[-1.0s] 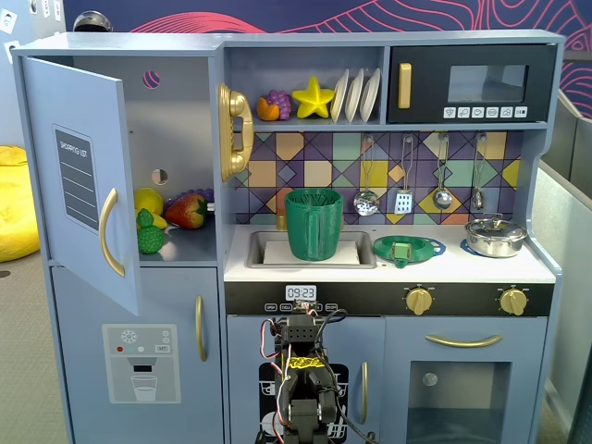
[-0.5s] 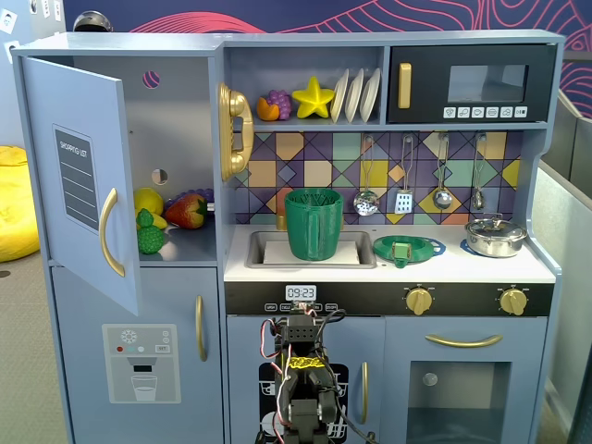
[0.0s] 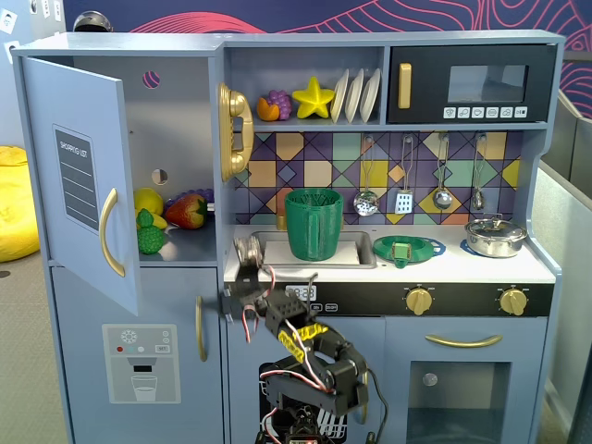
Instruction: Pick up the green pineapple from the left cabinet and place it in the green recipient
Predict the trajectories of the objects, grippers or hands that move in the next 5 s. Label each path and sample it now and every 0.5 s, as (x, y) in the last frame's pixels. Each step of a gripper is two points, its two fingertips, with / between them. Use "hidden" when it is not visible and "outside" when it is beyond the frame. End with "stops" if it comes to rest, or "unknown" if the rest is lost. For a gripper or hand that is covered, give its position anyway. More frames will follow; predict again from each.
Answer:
green toy pineapple: (150, 233) (150, 233) (150, 233) (150, 233) (150, 233) (150, 232) (171, 230) (197, 227) (237, 227) hidden hidden
gripper: (225, 289)/(210, 291) (200, 245)/(171, 255) (185, 233)/(157, 246) (177, 221)/(148, 231) (170, 222)/(143, 230) (172, 219)/(145, 225) (160, 219)/(139, 224) (157, 212)/(149, 216) (249, 215)/(240, 220) (310, 191)/(301, 192) (320, 169)/(312, 170)

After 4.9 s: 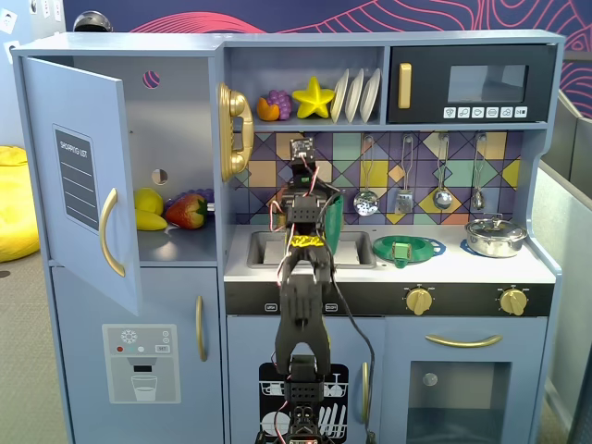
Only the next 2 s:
gripper: (319, 170)/(311, 171) (317, 174)/(296, 175) (315, 186)/(291, 189) (318, 312)/(301, 312) (314, 391)/(299, 388)

